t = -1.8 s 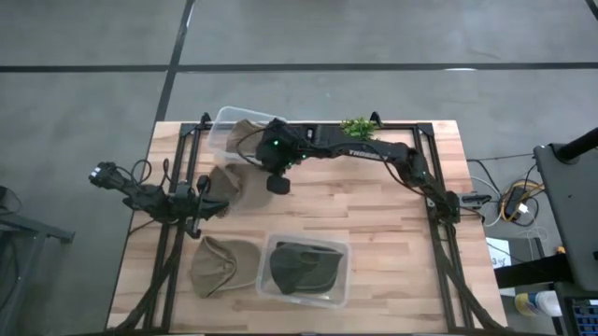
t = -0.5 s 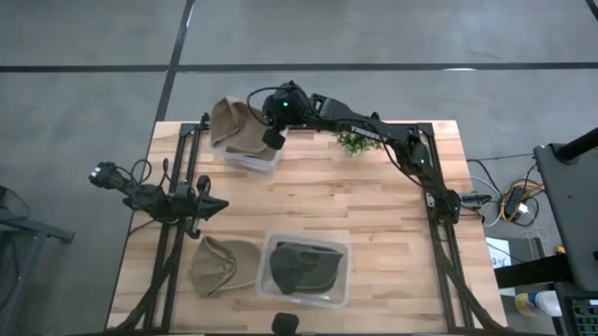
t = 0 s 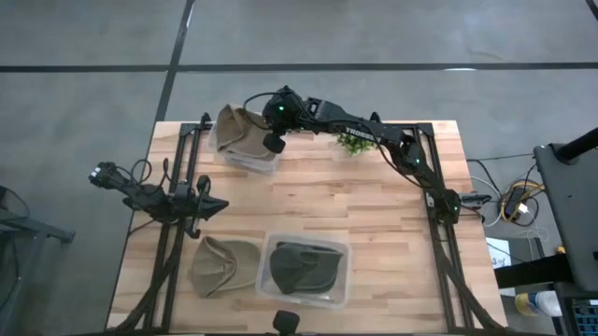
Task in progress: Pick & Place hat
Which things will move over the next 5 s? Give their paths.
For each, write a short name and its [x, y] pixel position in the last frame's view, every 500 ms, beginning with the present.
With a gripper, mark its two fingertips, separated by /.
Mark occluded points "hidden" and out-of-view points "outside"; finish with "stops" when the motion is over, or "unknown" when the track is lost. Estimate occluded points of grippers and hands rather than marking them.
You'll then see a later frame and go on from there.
tan baseball cap: [224, 266] [224, 266] [224, 266] [224, 266] [224, 266] [224, 269] [222, 273] [222, 273] [222, 273] [224, 266] [227, 247]
robot's left gripper: [227, 204]/[227, 204] [227, 204]/[227, 204] [229, 197]/[229, 198] [233, 213]/[232, 220] [238, 224]/[239, 232] [240, 232]/[241, 241] [240, 231]/[241, 240] [233, 242]/[233, 251] [234, 249]/[234, 252] [231, 242]/[231, 243] [227, 221]/[227, 221]
robot's right gripper: [268, 122]/[268, 122] [263, 126]/[267, 116] [259, 148]/[260, 136] [278, 186]/[277, 174] [281, 210]/[278, 197] [280, 215]/[277, 203] [280, 215]/[278, 203] [281, 214]/[278, 204] [280, 214]/[278, 204] stops

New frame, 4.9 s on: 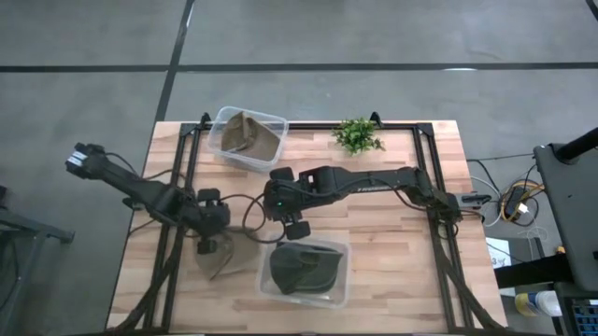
tan baseball cap: [226, 252] [232, 228] [235, 217] [238, 210] [239, 203] [239, 196] [232, 142] [237, 108] [247, 95] [252, 119] [252, 127]
robot's left gripper: [229, 227]/[229, 227] [224, 205]/[224, 205] [225, 191]/[225, 191] [227, 187]/[227, 187] [228, 183]/[228, 184] [222, 158]/[226, 166] [216, 149]/[223, 158] [233, 187]/[237, 197] [240, 228]/[239, 239] [234, 226]/[233, 237] [233, 225]/[232, 235]
robot's right gripper: [278, 213]/[275, 203] [271, 207]/[269, 196] [260, 193]/[259, 180] [253, 193]/[252, 181] [254, 185]/[254, 184] [256, 180]/[257, 180] [251, 133]/[251, 132] [261, 101]/[262, 101] [272, 90]/[272, 90] [276, 111]/[277, 111] [275, 121]/[276, 121]

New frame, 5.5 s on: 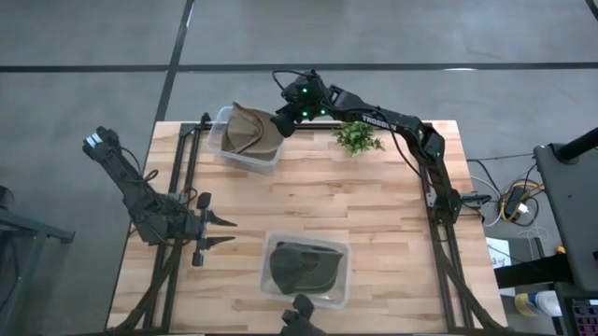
robot's left gripper: [233, 225]/[232, 235] [234, 225]/[232, 235] [234, 225]/[232, 236] [234, 225]/[233, 236] [234, 225]/[233, 236] [234, 225]/[233, 235] [234, 219]/[234, 230] [235, 222]/[235, 222] [228, 213]/[228, 213] [231, 208]/[231, 208] [243, 199]/[243, 199]
robot's right gripper: [270, 120]/[276, 114] [271, 115]/[274, 105] [273, 117]/[276, 111] [275, 118]/[275, 117] [275, 124]/[275, 124] [275, 128]/[276, 126] [269, 133]/[273, 125] [261, 161]/[261, 161] [260, 188]/[260, 188] [304, 197]/[304, 197] [342, 205]/[342, 205]

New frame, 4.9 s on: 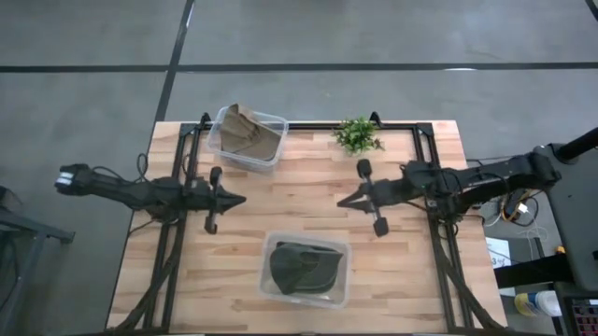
robot's left gripper: [243, 197]/[243, 197] [240, 199]/[240, 199] [231, 198]/[231, 198] [230, 198]/[230, 198] [232, 201]/[232, 201] stops
robot's right gripper: [335, 205]/[335, 205] [358, 204]/[358, 204] [367, 207]/[367, 207] [370, 211]/[370, 211] [380, 211]/[380, 211] stops

